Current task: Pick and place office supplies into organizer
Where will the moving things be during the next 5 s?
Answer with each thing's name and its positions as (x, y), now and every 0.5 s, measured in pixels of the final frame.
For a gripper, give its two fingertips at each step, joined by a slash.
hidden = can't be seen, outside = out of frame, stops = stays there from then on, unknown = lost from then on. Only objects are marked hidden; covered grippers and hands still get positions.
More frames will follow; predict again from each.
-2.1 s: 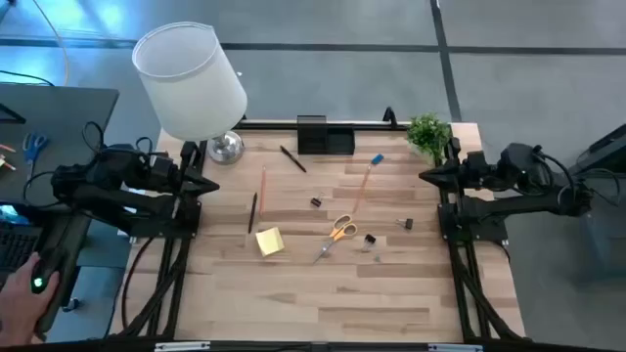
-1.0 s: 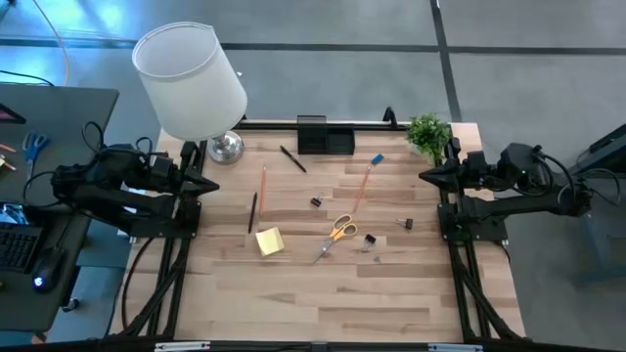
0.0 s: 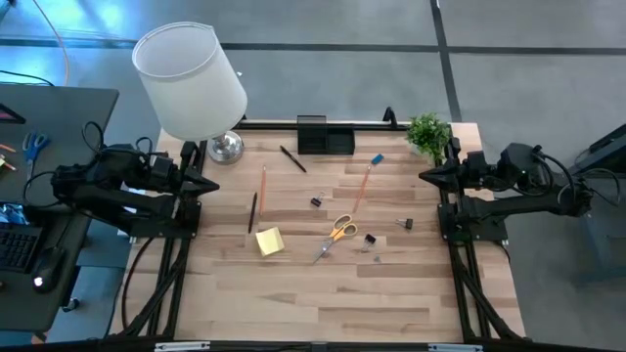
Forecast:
robot's left gripper: (221, 186)/(221, 186) (221, 182)/(221, 182) (252, 195)/(252, 195) (263, 210)/(263, 210) (269, 214)/(269, 214) (276, 217)/(276, 217) stops
robot's right gripper: (418, 176)/(418, 176) (417, 176)/(417, 176) (420, 169)/(420, 169) (389, 169)/(389, 169) (360, 191)/(360, 191) (364, 228)/(365, 223) (369, 239)/(365, 230) (374, 245)/(368, 233) (374, 243)/(368, 233) (368, 242)/(364, 235) (356, 249)/(350, 241)

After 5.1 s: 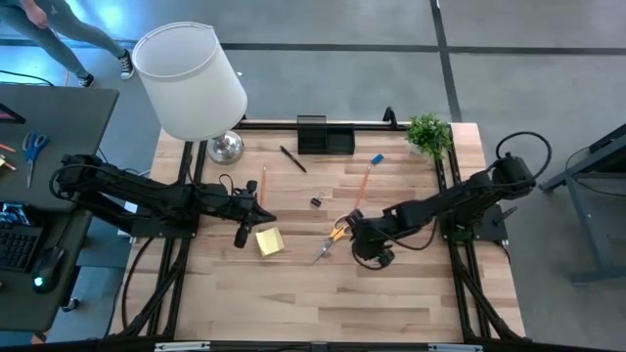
robot's right gripper: (359, 250)/(351, 240) (363, 249)/(355, 240) (364, 247)/(358, 240) (335, 214)/(333, 205) (306, 158)/(308, 148) (304, 147)/(306, 138) (309, 144)/(312, 135) (310, 147)/(312, 136) (310, 202)/(306, 191) (314, 207)/(307, 195) (317, 211)/(310, 200)

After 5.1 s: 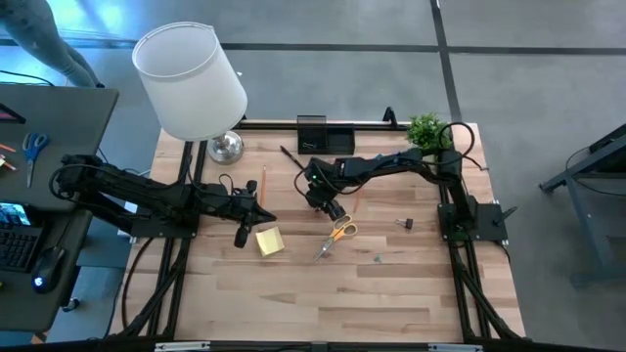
robot's right gripper: (317, 211)/(311, 201) (320, 211)/(316, 204) (330, 210)/(329, 208) (333, 212)/(332, 210) (332, 203)/(332, 201) (342, 208)/(341, 205) (341, 207)/(341, 205) (337, 204)/(339, 198) (334, 205)/(344, 195) (334, 211)/(345, 204) (337, 210)/(348, 204)

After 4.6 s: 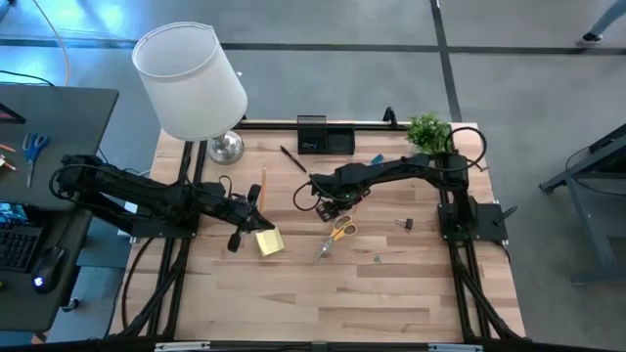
robot's right gripper: (334, 212)/(346, 205) (338, 208)/(347, 203) (338, 205)/(345, 200) (320, 214)/(322, 209) (323, 219)/(321, 213) (322, 212)/(317, 200) (321, 210)/(317, 199) (322, 212)/(319, 204) (304, 176)/(301, 168) (304, 141)/(304, 132) (306, 139)/(306, 127)

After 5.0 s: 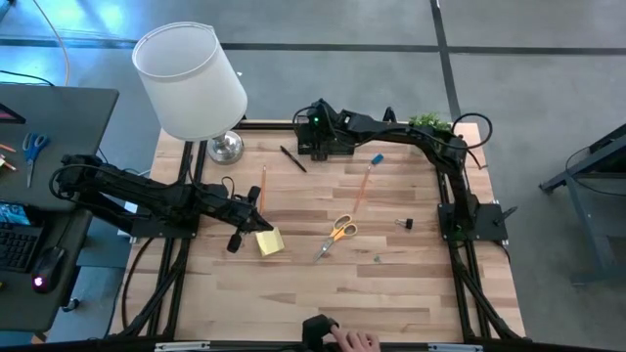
robot's right gripper: (306, 139)/(306, 127) (317, 150)/(318, 139) (357, 197)/(358, 189) (364, 206)/(366, 201) (394, 227)/(396, 221) (408, 231)/(413, 218) (408, 227)/(412, 213) (405, 228)/(408, 215) (405, 234)/(409, 221) (398, 237)/(401, 229) (372, 232)/(375, 224)

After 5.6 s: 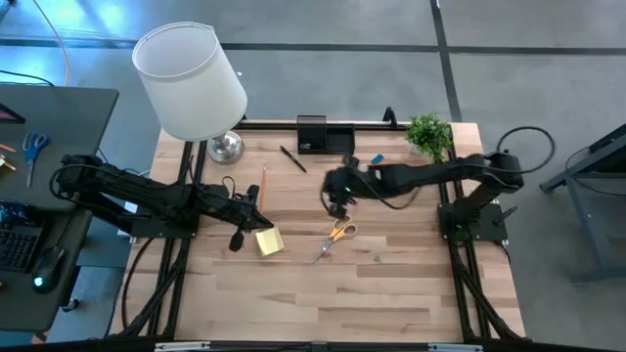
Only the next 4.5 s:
robot's left gripper: (273, 227)/(273, 227) (273, 227)/(273, 227) (274, 226)/(274, 226) (276, 211)/(276, 211) (276, 210)/(276, 210) (278, 199)/(278, 199) (278, 201)/(278, 201) (278, 201)/(278, 201) (271, 191)/(271, 191) (275, 194)/(275, 195)
robot's right gripper: (323, 188)/(325, 179) (300, 154)/(303, 145) (297, 147)/(300, 139) (299, 151)/(302, 143) (305, 156)/(307, 148) (313, 142)/(315, 134) (313, 139)/(315, 131) (314, 141)/(317, 132) (307, 155)/(309, 146) (302, 165)/(303, 156)

